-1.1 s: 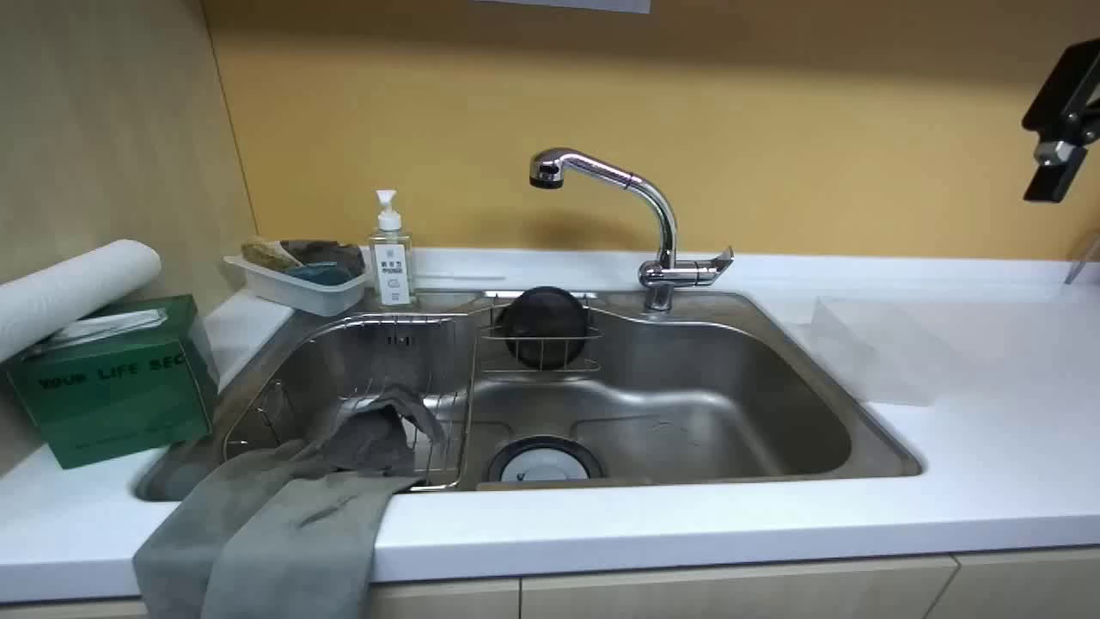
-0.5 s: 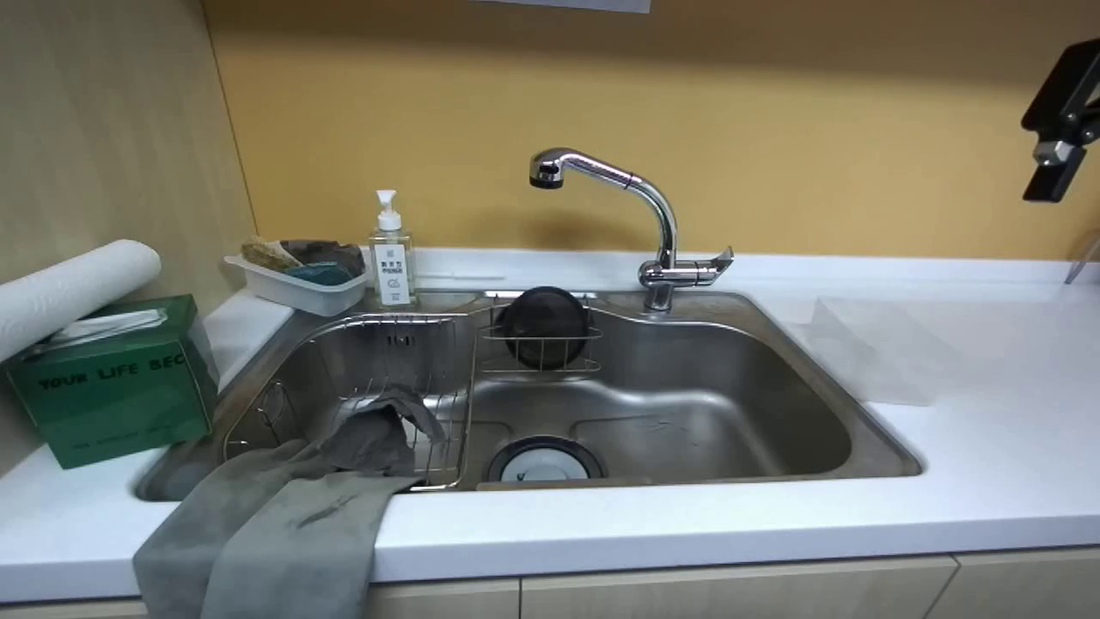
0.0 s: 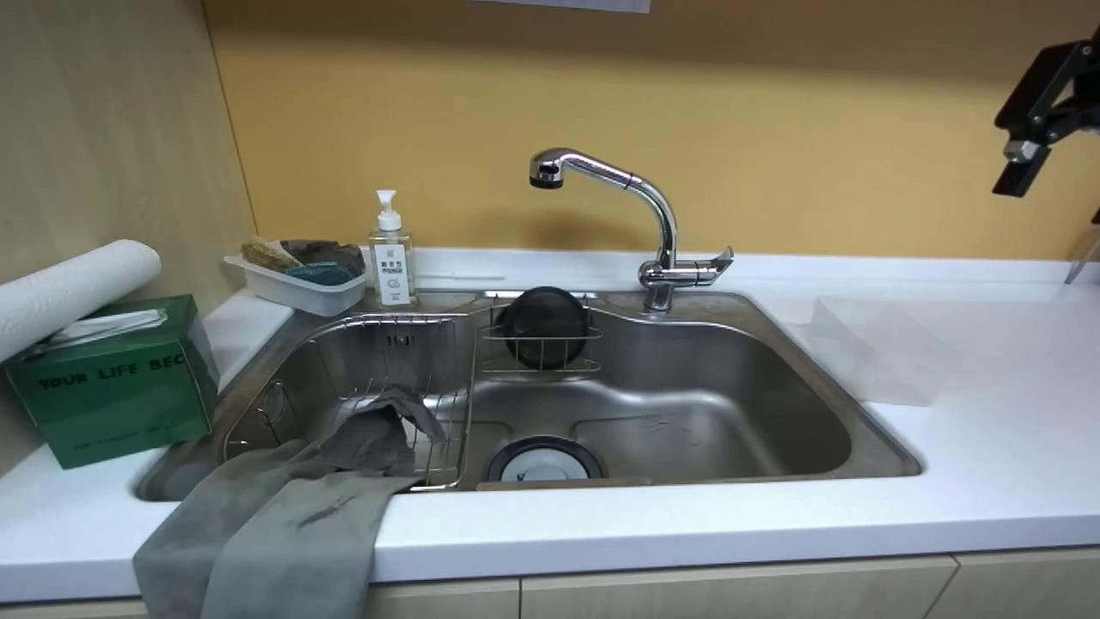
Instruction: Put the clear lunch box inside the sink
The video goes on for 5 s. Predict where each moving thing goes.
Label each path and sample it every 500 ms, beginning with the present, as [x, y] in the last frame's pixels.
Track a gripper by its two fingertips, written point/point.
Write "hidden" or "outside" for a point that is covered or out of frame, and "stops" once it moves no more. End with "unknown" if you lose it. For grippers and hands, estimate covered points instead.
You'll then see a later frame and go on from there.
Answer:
clear plastic lunch box: [882, 351] [882, 351] [882, 351] [882, 351] [882, 351] [882, 351] [882, 351] [882, 351] [882, 351] [866, 341] [850, 331]
gripper: outside/[1010, 193] [992, 216]/[915, 199] [968, 204]/[893, 189] [952, 219]/[881, 207] [952, 261]/[881, 253] [975, 293]/[903, 284] [973, 319]/[901, 311] [950, 339]/[882, 331] [929, 343]/[884, 337] [913, 340]/[903, 338] [898, 313]/[890, 312]

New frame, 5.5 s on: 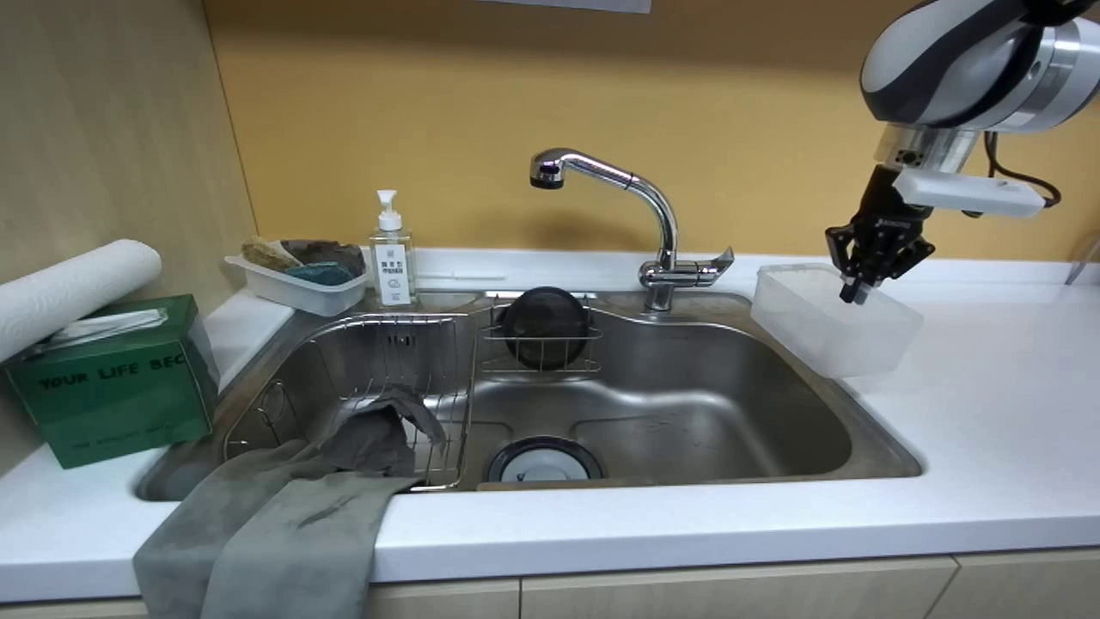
clear plastic lunch box: [835, 322] [785, 341] [776, 343] [721, 341] [682, 356] [684, 372] [685, 388] [686, 405] [687, 419] [686, 428] [685, 429]
gripper: [853, 301]/[845, 300] [799, 315]/[791, 314] [798, 317]/[790, 317] [742, 317]/[735, 316] [704, 333]/[697, 332] [696, 346]/[689, 345] [707, 364]/[700, 363] [712, 384]/[705, 384] [712, 397]/[705, 397] [709, 408]/[702, 408] [716, 403]/[689, 403]

